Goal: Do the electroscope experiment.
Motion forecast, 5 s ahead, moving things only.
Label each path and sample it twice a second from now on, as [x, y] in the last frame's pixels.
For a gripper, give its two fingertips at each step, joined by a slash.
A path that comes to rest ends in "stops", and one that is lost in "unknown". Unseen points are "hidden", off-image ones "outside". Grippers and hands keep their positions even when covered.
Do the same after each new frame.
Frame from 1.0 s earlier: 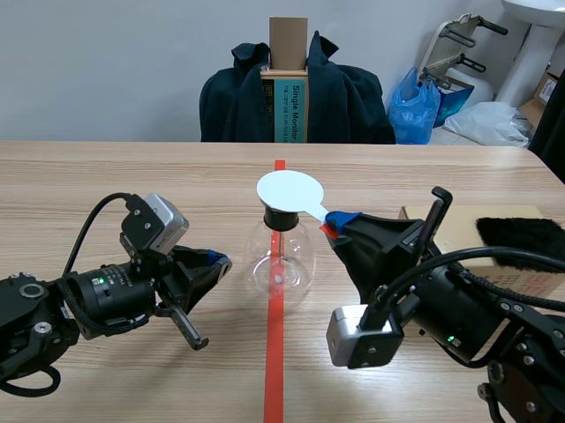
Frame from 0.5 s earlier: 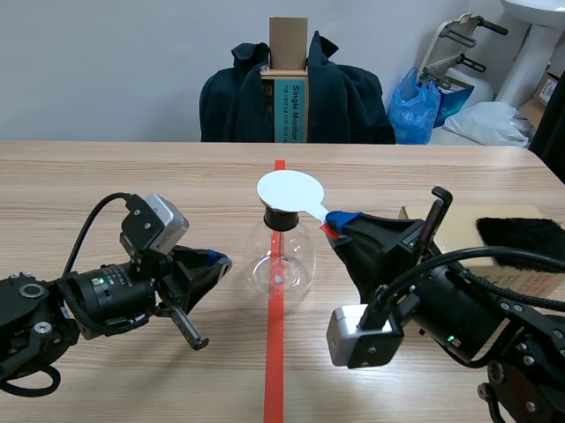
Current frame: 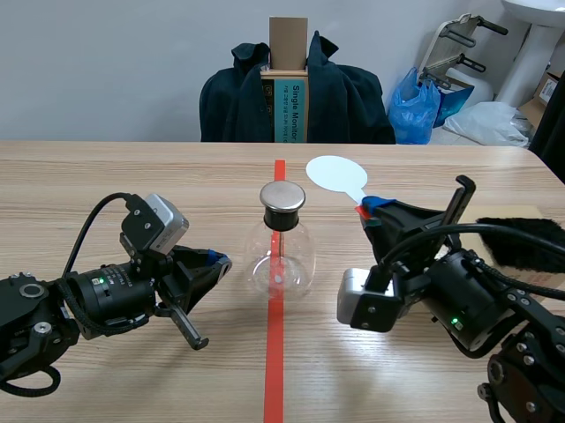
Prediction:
white round paddle with red handle: [340, 182] [339, 183] [330, 186] [311, 193] [314, 192] [336, 185] [363, 178] [306, 195] [290, 203] [310, 201] [370, 215]
robot's right gripper: [366, 205]/[367, 203] [393, 197]/[394, 196] [356, 208]/[357, 207] [340, 216]/[340, 215] [341, 216]/[341, 215] [378, 201]/[379, 200] [386, 199]/[386, 198] [335, 219]/[336, 218] [323, 227]/[324, 226] [339, 216]/[339, 215] [386, 233]/[386, 231]

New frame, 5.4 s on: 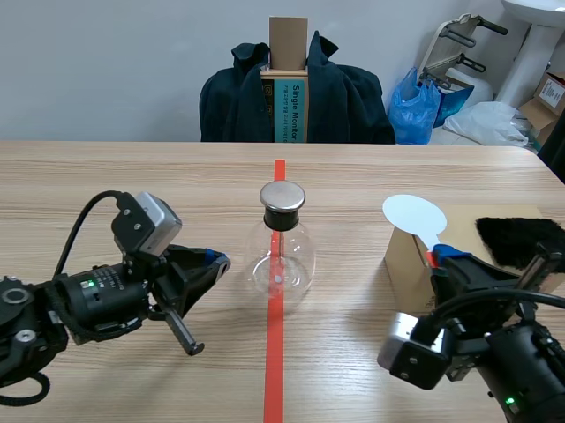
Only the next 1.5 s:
white round paddle with red handle: [418, 226] [432, 235] [446, 244] [460, 253]
robot's left gripper: [224, 261]/[224, 261] [157, 268]/[157, 268] [104, 257]/[139, 300] [91, 240]/[155, 315]
robot's right gripper: [436, 252]/[437, 251] [464, 271]/[465, 270] [473, 281]/[474, 280] [467, 309]/[536, 249]

